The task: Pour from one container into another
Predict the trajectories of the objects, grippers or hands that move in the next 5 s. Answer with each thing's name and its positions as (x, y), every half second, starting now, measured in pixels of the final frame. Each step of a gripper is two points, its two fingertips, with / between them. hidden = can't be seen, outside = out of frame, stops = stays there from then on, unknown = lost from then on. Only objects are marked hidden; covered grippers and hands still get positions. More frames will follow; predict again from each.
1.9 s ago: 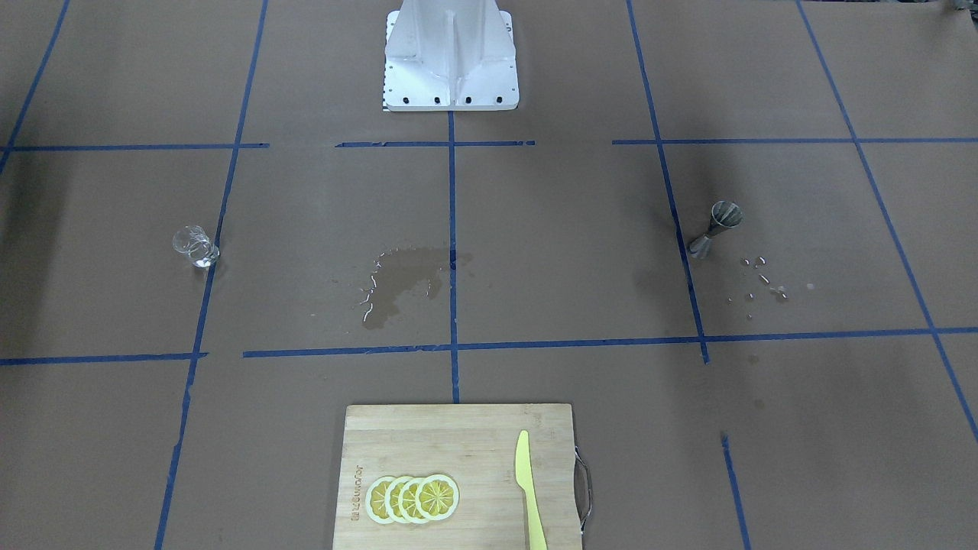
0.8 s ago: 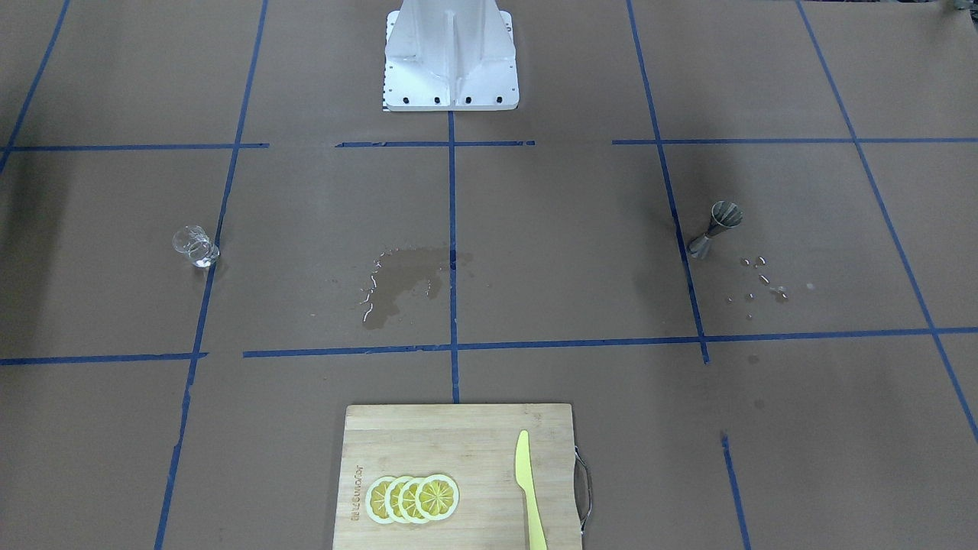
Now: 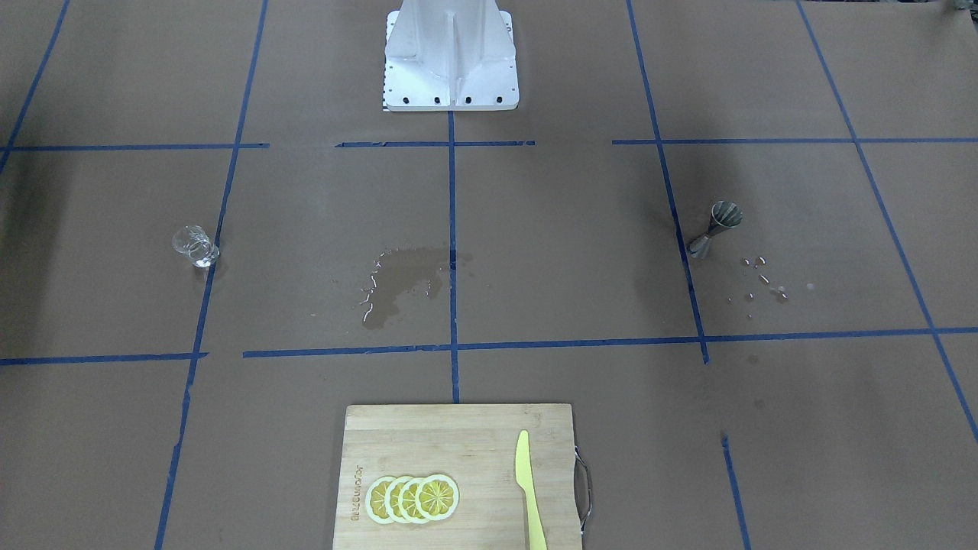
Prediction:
robot's left gripper: outside outside outside (951, 253)/(892, 229) (877, 223)/(818, 204) (817, 209)/(762, 200) (769, 198)/(716, 193) (761, 194)/(710, 192) (754, 200)/(704, 199) (741, 216)/(694, 217) (731, 226)/(687, 228)

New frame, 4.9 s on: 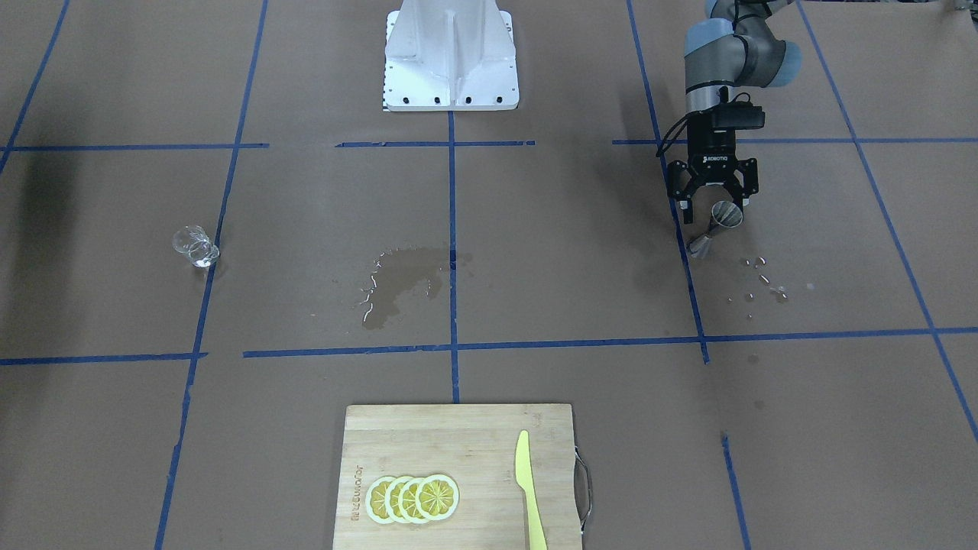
steel jigger: (715, 228) (715, 228) (715, 228) (715, 228) (715, 228) (715, 228) (717, 226) (714, 222) (708, 217) (701, 213) (696, 211)
robot's left gripper: (736, 224)/(690, 225) (725, 232)/(686, 233) (730, 232)/(692, 234) (729, 238)/(692, 240) (727, 242)/(695, 244) (722, 245)/(702, 246) (721, 245)/(710, 245) (710, 235)/(698, 235) (701, 230)/(689, 230) stops
robot's right gripper: outside outside outside outside outside outside outside outside (52, 283)/outside (150, 228)/(85, 248) (194, 209)/(132, 219)

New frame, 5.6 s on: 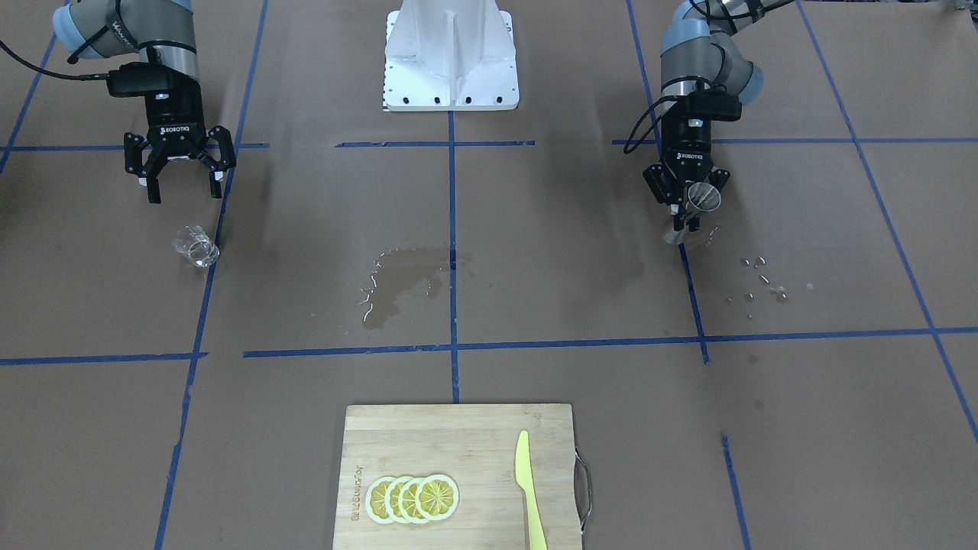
clear glass measuring cup: (197, 246) (197, 246) (197, 246) (197, 246) (197, 246) (197, 246) (197, 246) (197, 246) (199, 246) (214, 248) (235, 251)
steel jigger: (692, 211) (693, 211) (693, 211) (694, 211) (695, 210) (695, 209) (699, 208) (705, 208) (706, 208) (675, 208) (628, 209)
robot's left gripper: (693, 232)/(681, 231) (693, 232)/(681, 231) (693, 232)/(681, 231) (693, 232)/(681, 231) (693, 231)/(681, 230) (696, 230)/(684, 229) (700, 229)/(688, 229) (706, 229)/(694, 228) (706, 228)/(694, 228) (697, 226)/(685, 225) (656, 223)/(644, 221)
robot's right gripper: (213, 199)/(156, 204) (220, 213)/(165, 216) (236, 226)/(183, 228) (232, 232)/(179, 234) (223, 243)/(170, 243) (221, 247)/(168, 247) (224, 254)/(172, 254) (224, 258)/(176, 258) (216, 263)/(186, 263) (222, 268)/(191, 269) (233, 281)/(200, 284)

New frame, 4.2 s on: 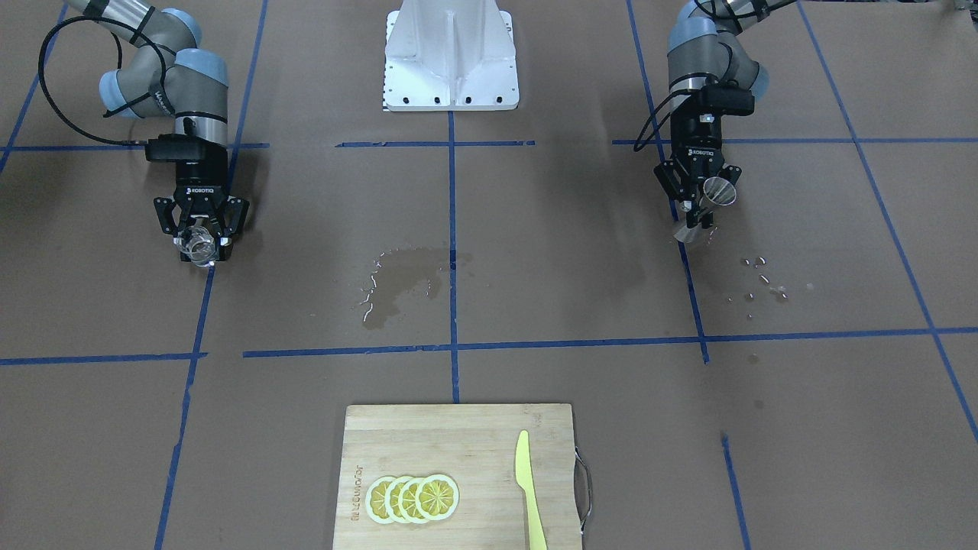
clear glass measuring cup: (200, 246) (221, 249) (242, 252) (263, 255) (300, 242) (346, 216) (375, 200) (384, 198) (393, 195) (399, 195) (404, 198)
steel jigger: (706, 208) (659, 209) (612, 210) (565, 211) (528, 224) (496, 229) (475, 232) (466, 231) (458, 230) stops
robot's left gripper: (706, 228)/(694, 227) (685, 225)/(673, 224) (634, 224)/(622, 222) (565, 232)/(553, 229) (530, 245)/(517, 242) (495, 251)/(483, 247) (477, 256)/(465, 252) (477, 260)/(465, 256) (467, 255)/(456, 250) (453, 250)/(441, 245) (457, 249)/(445, 244)
robot's right gripper: (217, 263)/(187, 264) (227, 274)/(195, 276) (245, 278)/(211, 282) (282, 269)/(249, 275) (319, 255)/(285, 262) (367, 226)/(332, 234) (404, 209)/(370, 217) (412, 206)/(378, 211) stops

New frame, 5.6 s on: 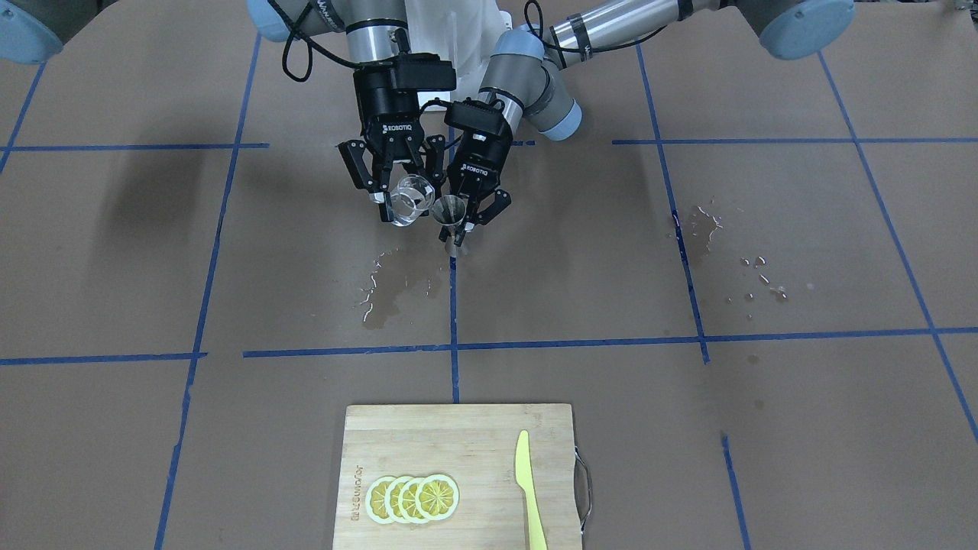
robot's right gripper: (420, 212)/(389, 217) (421, 213)/(392, 216) (420, 212)/(394, 215) (419, 211)/(397, 214) (419, 209)/(399, 212) (418, 210)/(401, 211) (417, 209)/(404, 211) (415, 209)/(405, 210) (417, 209)/(409, 209) stops

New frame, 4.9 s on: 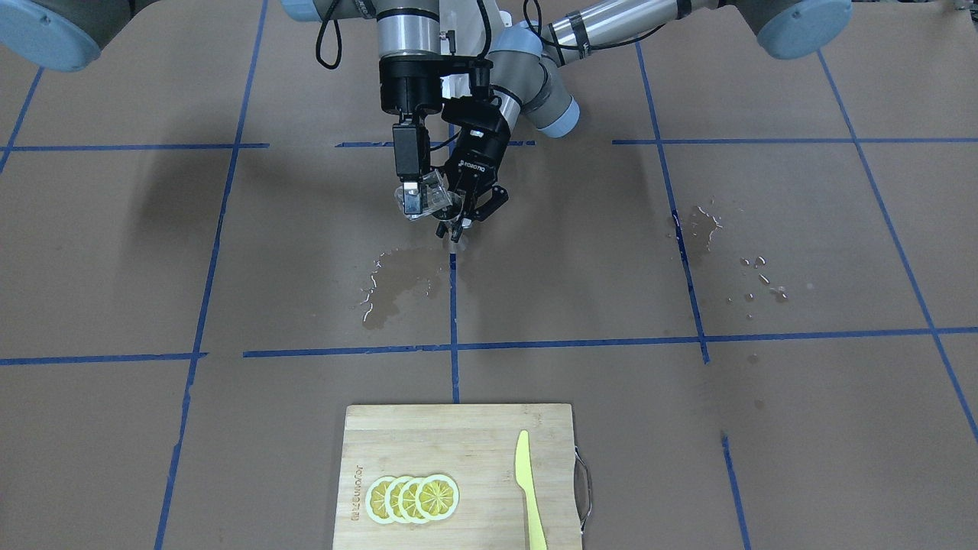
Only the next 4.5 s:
clear glass measuring cup: (426, 194) (424, 191) (422, 187) (367, 202) (296, 223) (255, 236) (225, 246) stops
steel jigger: (451, 218) (453, 216) (455, 214) (505, 208) (568, 201) (649, 199) (719, 197) (718, 194) stops
robot's left gripper: (453, 241)/(441, 237) (452, 240)/(440, 236) (455, 237)/(443, 233) (487, 234)/(475, 230) (560, 225)/(547, 221) (667, 216)/(655, 212) (732, 220)/(720, 217) (715, 215)/(703, 212) stops
robot's right gripper: (418, 209)/(414, 209) (422, 209)/(414, 209) (426, 205)/(405, 205) (389, 211)/(355, 213) (316, 236)/(279, 239) (257, 259)/(219, 262) (244, 260)/(206, 264) stops

